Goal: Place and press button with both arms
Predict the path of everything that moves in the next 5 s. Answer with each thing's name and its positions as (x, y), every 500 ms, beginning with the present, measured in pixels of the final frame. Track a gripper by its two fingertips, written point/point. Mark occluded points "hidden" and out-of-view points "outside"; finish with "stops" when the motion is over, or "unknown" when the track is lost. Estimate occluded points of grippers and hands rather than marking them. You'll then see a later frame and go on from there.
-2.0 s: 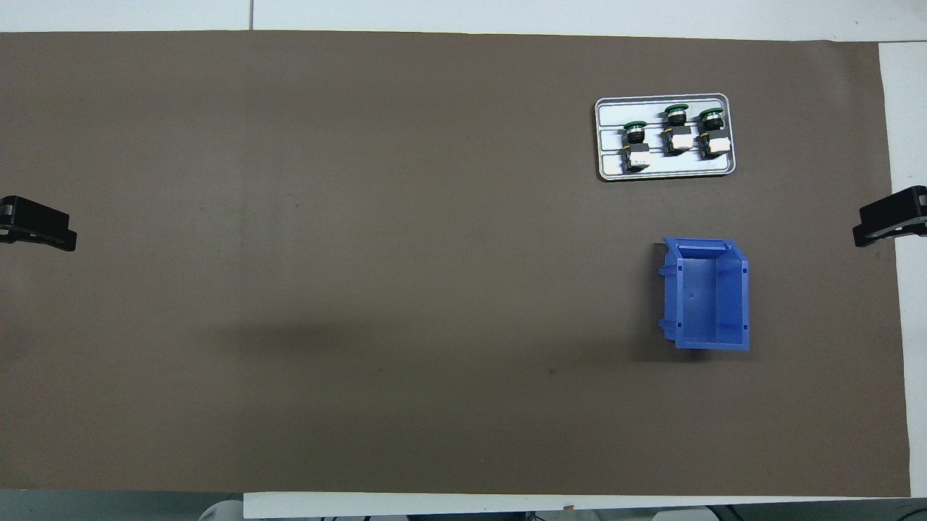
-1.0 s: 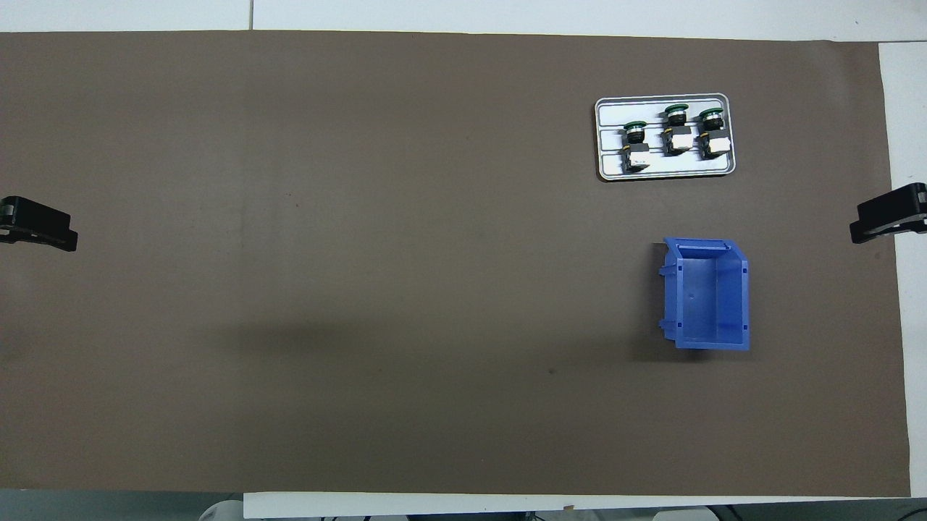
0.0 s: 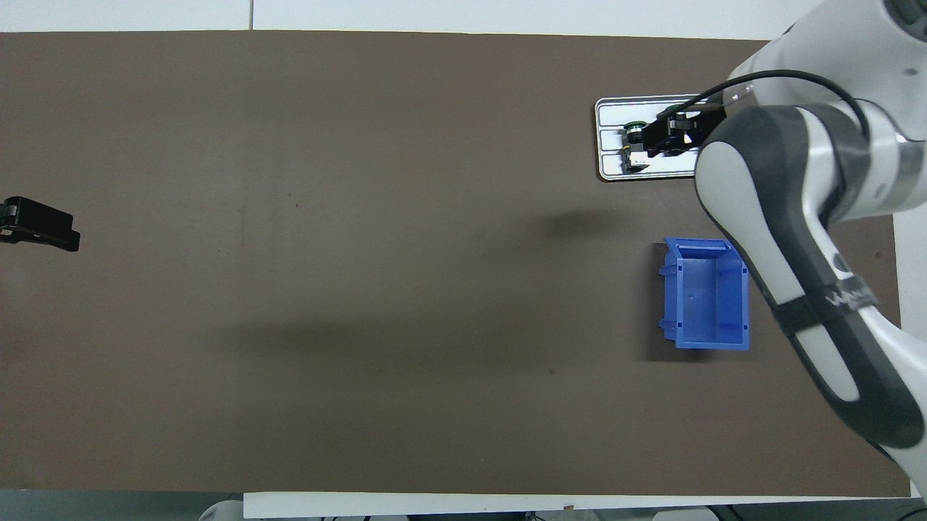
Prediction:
robot's right gripper: (712, 149)/(651, 150) (671, 142)/(619, 149) (659, 144)/(613, 152) (653, 153)/(613, 161) (641, 156)/(621, 160) (580, 180)/(556, 176) (472, 250)/(452, 236) (424, 282)/(417, 260) (402, 289)/(400, 267) (396, 289)/(393, 256) (419, 265)/(407, 211)

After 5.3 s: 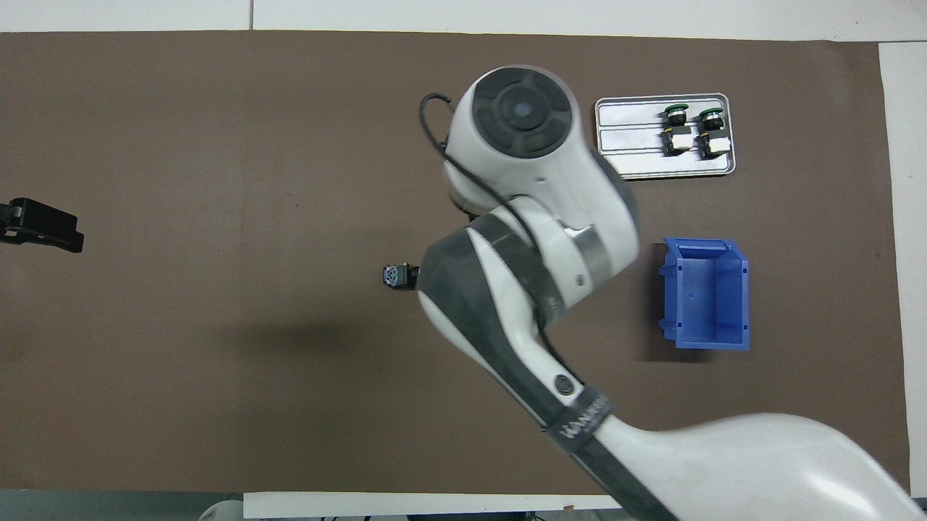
green push button: (407, 275) (407, 275) (407, 275) (407, 275) (407, 275) (407, 275) (407, 275) (407, 275) (407, 275) (406, 266) (390, 243)
robot's left gripper: (71, 243)/outside (141, 239)/(61, 257) (238, 233)/(172, 269) (323, 225)/(278, 272) (379, 226)/(357, 279) (402, 237)/(389, 288) (413, 244)/(404, 293) (413, 251)/(408, 285) (413, 256)/(411, 276) (414, 255)/(412, 273) (400, 230)/(398, 249)
robot's right gripper: (495, 229)/(474, 169) (729, 204)/(670, 151) (913, 221)/(832, 197) (909, 226)/(826, 215) (916, 222)/(833, 219) stops

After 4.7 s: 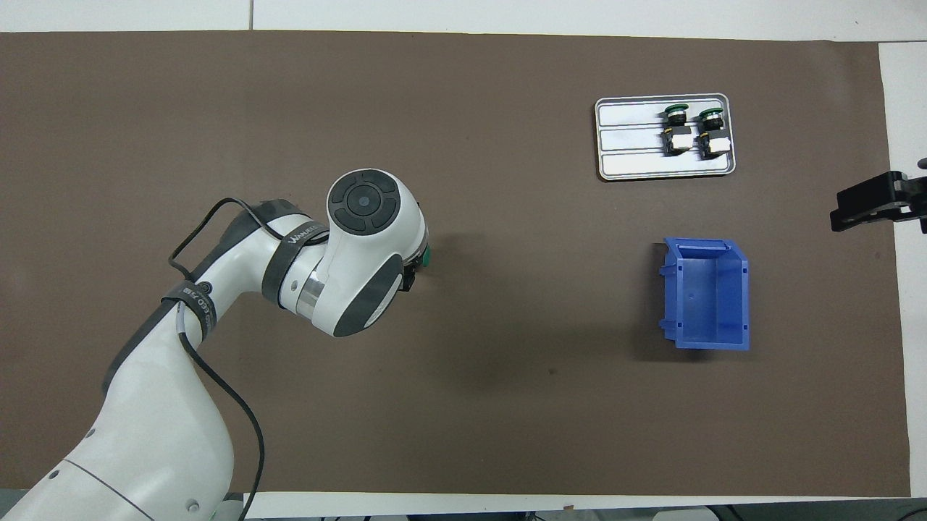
green push button: (406, 259) (379, 231) (357, 213) (355, 205) (354, 210) (341, 220) (354, 221) (366, 223) (384, 224) stops
robot's left gripper: (413, 246)/(411, 264) (385, 218)/(382, 237) (361, 200)/(359, 220) (358, 191)/(357, 211) (359, 199)/(359, 219) (343, 209)/(340, 229) (357, 204)/(357, 224) (365, 205)/(366, 225) (380, 215)/(381, 234) (389, 211)/(391, 230) (388, 213)/(390, 232)

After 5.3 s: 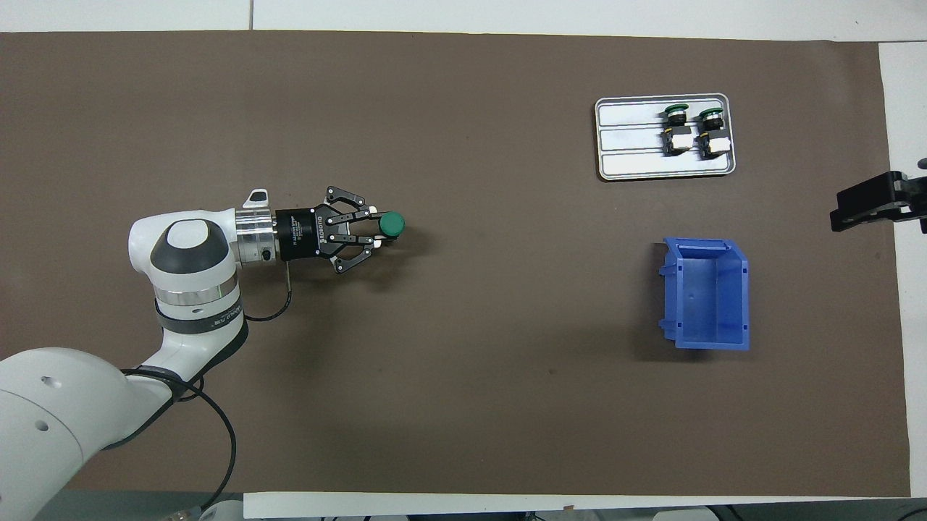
robot's left gripper: (388, 213)/(391, 232) (389, 211)/(392, 230) (399, 214)/(402, 233) (401, 218)/(404, 236) (398, 216)/(401, 235) (386, 204)/(393, 239) (381, 196)/(390, 248) (370, 197)/(377, 251) (336, 202)/(336, 259) (324, 204)/(310, 260) (314, 194)/(281, 242)

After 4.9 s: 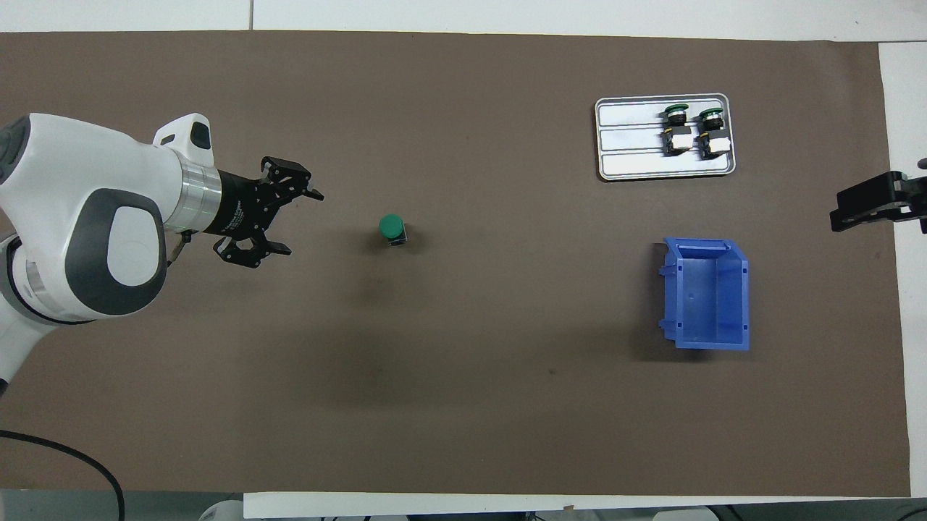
robot's left gripper: (315, 195)/(285, 245) (335, 204)/(295, 236) (365, 213)/(351, 221) (380, 215)/(379, 215) (389, 224)/(388, 224) (388, 226)/(388, 226) (388, 227)/(387, 227) (385, 205)/(358, 218) (350, 199)/(296, 220) (220, 211)/(157, 225) (158, 239)/(85, 250)
robot's right gripper: (920, 223)/(837, 222) (920, 223)/(837, 222) (920, 223)/(837, 222) (920, 223)/(837, 222) (920, 223)/(837, 222) (920, 223)/(837, 222) (920, 223)/(837, 222) (920, 223)/(837, 222) (920, 223)/(837, 222) (920, 229)/(836, 227) (806, 215)/(728, 223)

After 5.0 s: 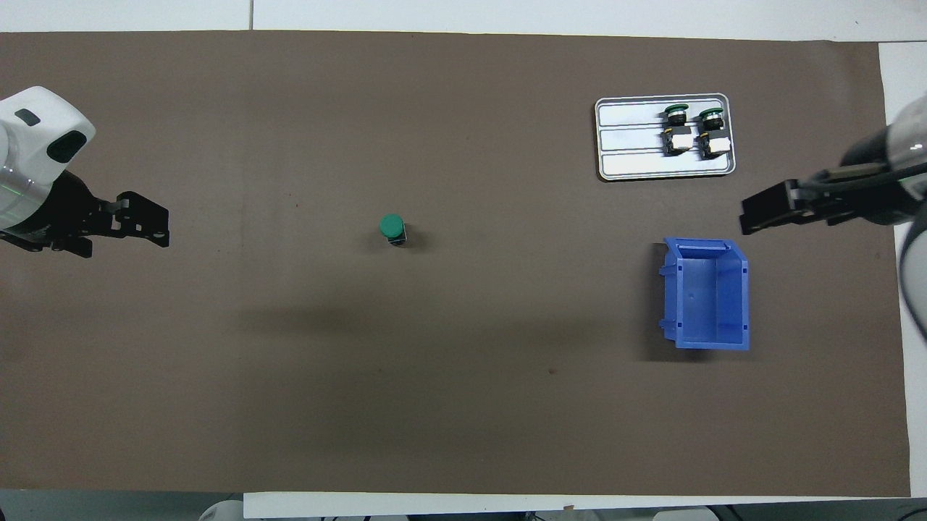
green push button: (392, 229) hidden hidden hidden hidden hidden hidden hidden hidden hidden (724, 260)
robot's left gripper: (159, 238)/(87, 249) (119, 253)/(40, 265) (102, 253)/(22, 267) (71, 249)/outside (76, 249)/outside (64, 251)/outside (63, 251)/outside (56, 251)/outside (51, 245)/outside (54, 247)/outside (57, 248)/outside
robot's right gripper: (818, 216)/(739, 224) (526, 216)/(453, 214) (401, 220)/(340, 221) (411, 221)/(357, 229) (422, 224)/(370, 234) (417, 228)/(379, 236) (414, 229)/(380, 237) (405, 231)/(386, 235) (457, 207)/(436, 210) (642, 243)/(619, 249) (736, 273)/(714, 277)

